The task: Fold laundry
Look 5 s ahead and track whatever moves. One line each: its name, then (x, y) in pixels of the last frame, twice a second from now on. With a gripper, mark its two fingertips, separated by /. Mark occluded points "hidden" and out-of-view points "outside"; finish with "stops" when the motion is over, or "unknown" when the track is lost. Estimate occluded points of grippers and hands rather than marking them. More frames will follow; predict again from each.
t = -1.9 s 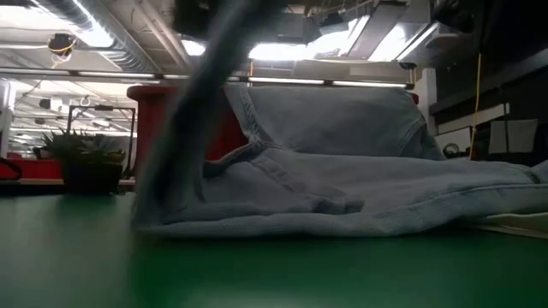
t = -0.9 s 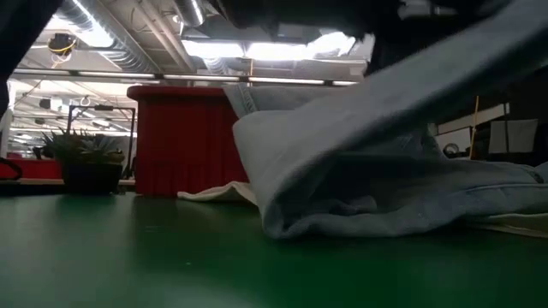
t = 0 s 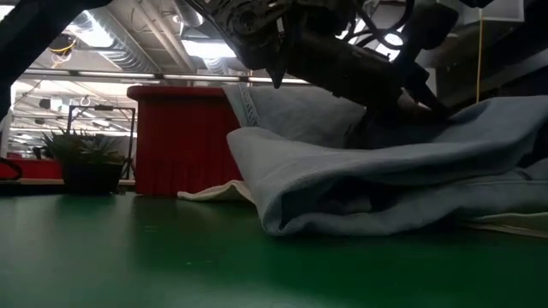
left gripper: (458, 127)/(445, 133) (458, 96)/(438, 115) (505, 38)/(484, 60) (414, 68)/(390, 76) (349, 18)/(332, 29) outside outside outside outside outside outside
right gripper: outside outside outside outside (527, 96)/(505, 92) (496, 112)/(476, 116) (488, 130)/(471, 129) (473, 155)/(454, 153) (470, 176)/(452, 175) (472, 184)/(456, 184) (474, 175)/(462, 175)

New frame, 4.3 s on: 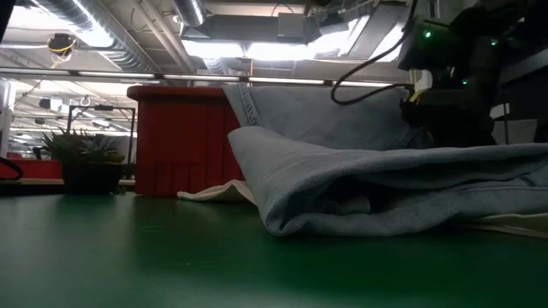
left gripper: outside outside outside outside outside outside (304, 118)/(292, 119) (288, 157)/(275, 157) (286, 163)/(273, 163) (316, 112)/(303, 119) (359, 87)/(340, 101)
right gripper: (471, 188)/(454, 188) (473, 179)/(460, 179) (477, 167)/(468, 167) (488, 152)/(481, 152) (484, 154)/(477, 154) (466, 151)/(458, 151) (447, 148)/(439, 148) (454, 178)/(444, 178) (456, 182)/(446, 182) (461, 145)/(452, 146) (490, 121)/(478, 123)

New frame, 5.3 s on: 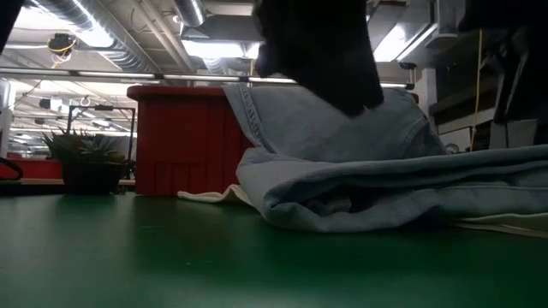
light blue jeans: (377, 166) (377, 168) (377, 169) (377, 169) (377, 169) (377, 169) (378, 170) (377, 170) (377, 169) (380, 161) (393, 123)
left gripper: (378, 105)/(355, 117) (360, 158)/(342, 161) (369, 145)/(344, 154) (389, 110)/(361, 129) (377, 120)/(348, 141) (364, 129)/(340, 145) (355, 133)/(332, 147) (315, 162)/(302, 171) (301, 206)/(308, 228) (307, 190)/(312, 207) (319, 86)/(324, 103)
right gripper: (516, 118)/(499, 122) (537, 164)/(520, 163) (543, 160)/(524, 158) (544, 141)/(522, 137) (543, 145)/(521, 141) (527, 164)/(502, 163) (521, 205)/(497, 198) (521, 205)/(497, 198) (521, 204)/(498, 196) (526, 198)/(507, 182) (513, 124)/(502, 105)

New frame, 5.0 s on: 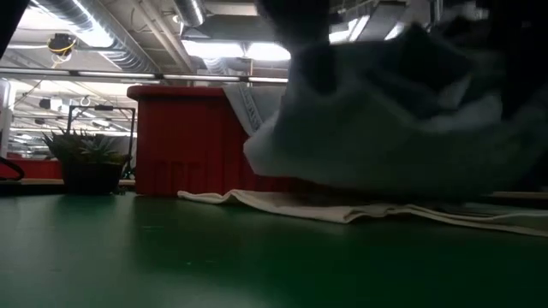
light blue jeans: (394, 120) (412, 84) (422, 74) (426, 82) (428, 83) (421, 100) (388, 159) (370, 190) stops
cream printed cloth: (364, 211) (364, 211) (367, 211) (373, 211) (376, 211) stops
left gripper: (320, 77)/(325, 94) outside outside outside outside outside outside outside outside (242, 55)/(235, 57) (239, 74)/(229, 77)
right gripper: (512, 118)/(501, 98) outside outside outside outside outside outside outside outside (518, 109)/(485, 112) (508, 159)/(474, 156)

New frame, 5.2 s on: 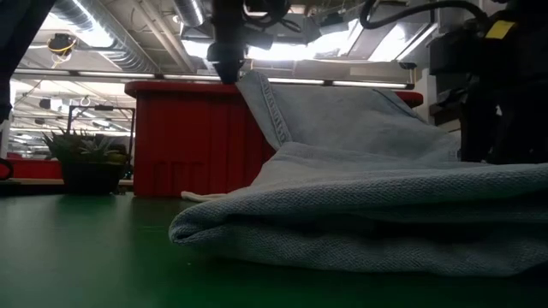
light blue jeans: (370, 190) (371, 190) (390, 181) (401, 167) (400, 159) (400, 170) (401, 183) stops
cream printed cloth: (378, 211) (378, 211) (382, 212) (389, 214) stops
left gripper: (238, 80)/(228, 84) (245, 77)/(238, 81) (253, 55)/(247, 60) (253, 23)/(246, 28) outside (219, 30)/(213, 33) outside (237, 23)/(229, 19) (233, 53)/(222, 55) (231, 72)/(217, 75) (229, 79)/(213, 81)
right gripper: (505, 175)/(471, 171) (497, 187)/(477, 183) (513, 192)/(497, 190) (536, 197)/(521, 194) (545, 198)/(531, 195) stops

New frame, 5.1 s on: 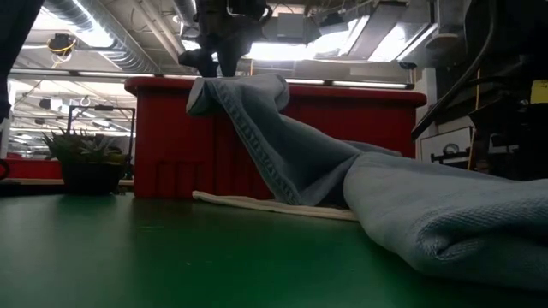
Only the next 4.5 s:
light blue jeans: (402, 187) (402, 187) (402, 187) (402, 187) (402, 187) (402, 187) (395, 183) (382, 176) (371, 170) (364, 161)
left gripper: (229, 80)/(212, 82) (239, 76)/(218, 78) (236, 88)/(223, 86) (244, 86)/(230, 86) (253, 85)/(237, 85) (259, 82)/(246, 83) (263, 71)/(252, 72) (265, 56)/(256, 55) (267, 40)/(259, 38) (281, 5)/(272, 6)
right gripper: (545, 198)/(531, 195) (545, 198)/(531, 195) (545, 188)/(531, 185) (527, 158)/(515, 157) (509, 128)/(500, 128) (509, 128)/(500, 128) (484, 105)/(473, 105) (442, 67)/(429, 67) (391, 31)/(379, 29) (342, 36)/(334, 34)

